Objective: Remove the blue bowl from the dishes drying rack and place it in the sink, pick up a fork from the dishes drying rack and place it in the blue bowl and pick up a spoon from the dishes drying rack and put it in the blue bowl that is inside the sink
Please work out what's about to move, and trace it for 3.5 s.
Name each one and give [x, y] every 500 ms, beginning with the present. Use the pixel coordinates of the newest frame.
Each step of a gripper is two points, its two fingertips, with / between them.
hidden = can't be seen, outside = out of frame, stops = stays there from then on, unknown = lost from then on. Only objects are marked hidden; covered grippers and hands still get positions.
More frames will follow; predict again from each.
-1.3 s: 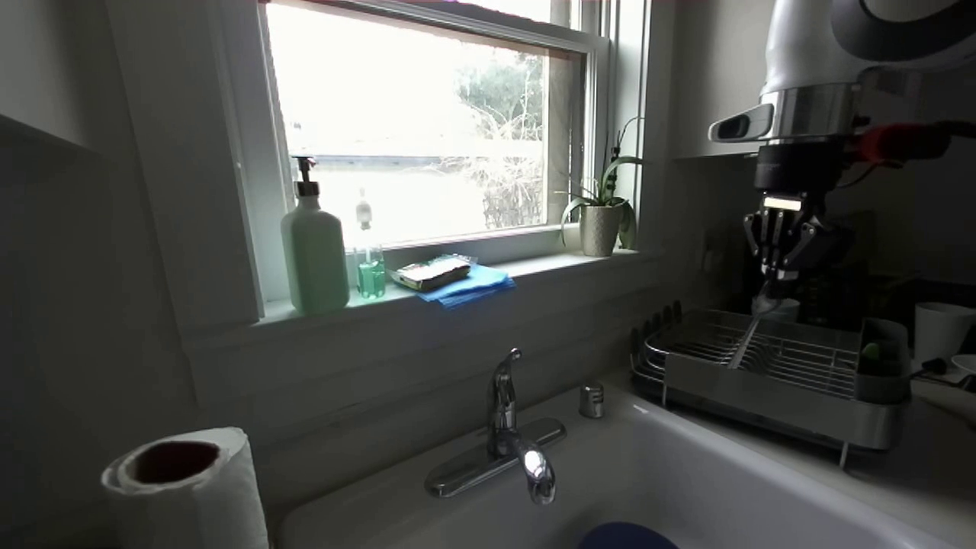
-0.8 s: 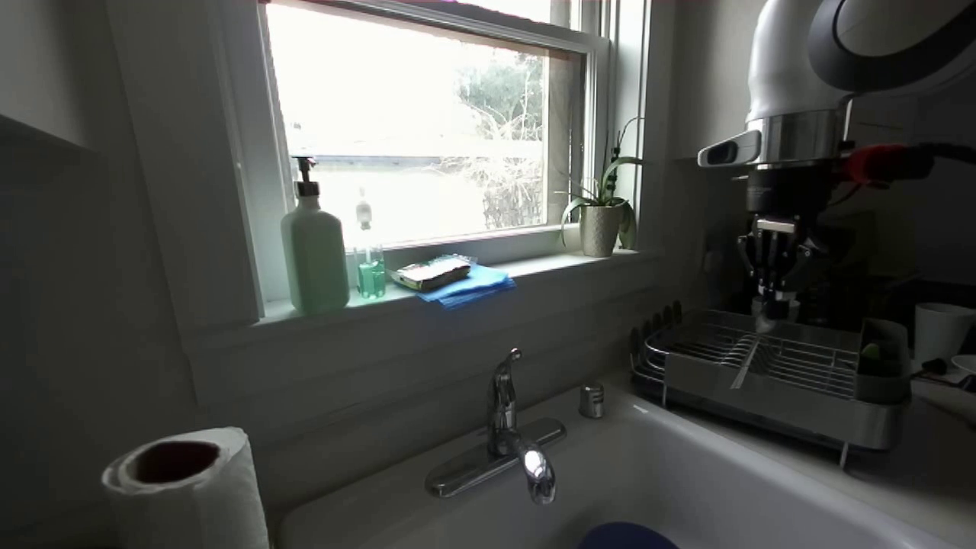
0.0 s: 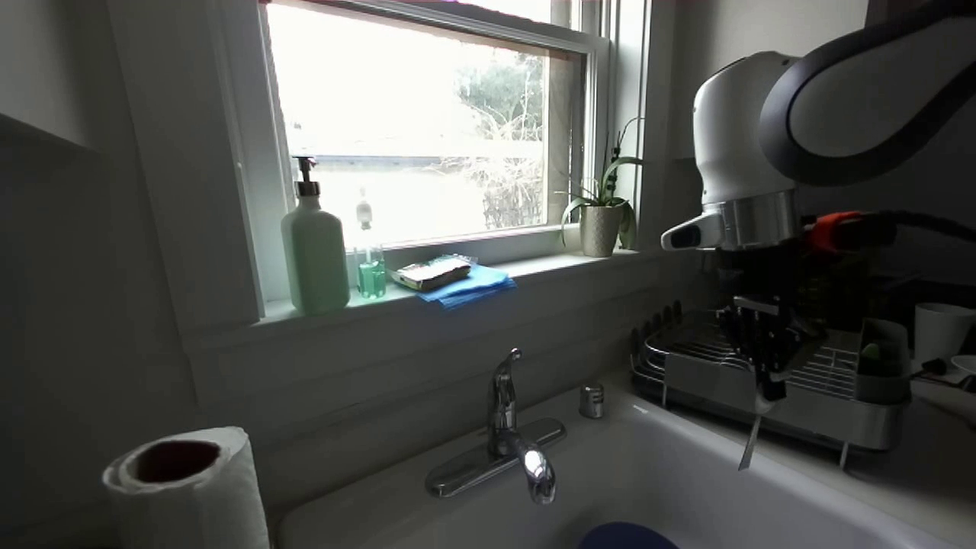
metal spoon: [756, 424] [727, 473] [691, 499] [680, 511] hidden hidden hidden hidden
gripper: [770, 393]/[774, 395] [738, 448]/[742, 450] [696, 489]/[699, 491] [691, 499]/[694, 501] outside [657, 547]/outside [637, 526]/outside [624, 502]/outside

